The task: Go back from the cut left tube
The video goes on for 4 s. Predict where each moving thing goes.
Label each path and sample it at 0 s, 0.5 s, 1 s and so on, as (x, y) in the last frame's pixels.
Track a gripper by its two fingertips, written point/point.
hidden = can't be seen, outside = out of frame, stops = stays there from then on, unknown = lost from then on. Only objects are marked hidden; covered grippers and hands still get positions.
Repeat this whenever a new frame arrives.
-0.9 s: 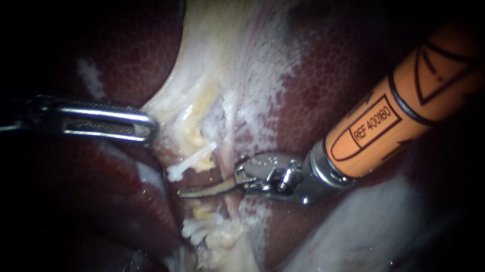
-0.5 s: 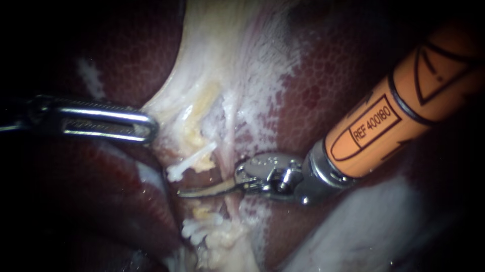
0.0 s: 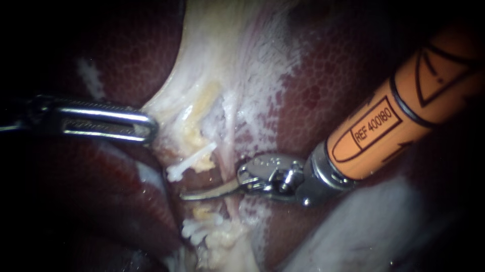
pale gallbladder with clipped duct: (206, 76) (206, 76) (206, 76) (208, 75) (208, 74) (218, 72) (229, 75) stops
white surgical clip: (190, 162) (190, 162) (190, 162) (192, 161) (193, 159) (209, 156) (230, 159) (234, 157) (235, 157)
left gripper: (155, 124)/(152, 140) (155, 124)/(152, 140) (156, 124)/(153, 140) (158, 123)/(155, 139) (160, 122)/(157, 138) (181, 116)/(177, 131) (208, 132)/(205, 146) (214, 131)/(210, 144) (216, 130)/(212, 143)
right scissor gripper: (180, 194)/(180, 198) (181, 193)/(184, 209) (189, 190)/(198, 212) (239, 168)/(256, 203) (278, 137)/(290, 184) (287, 141)/(299, 190) (296, 138)/(305, 188) (295, 136)/(305, 185) (293, 135)/(303, 184)

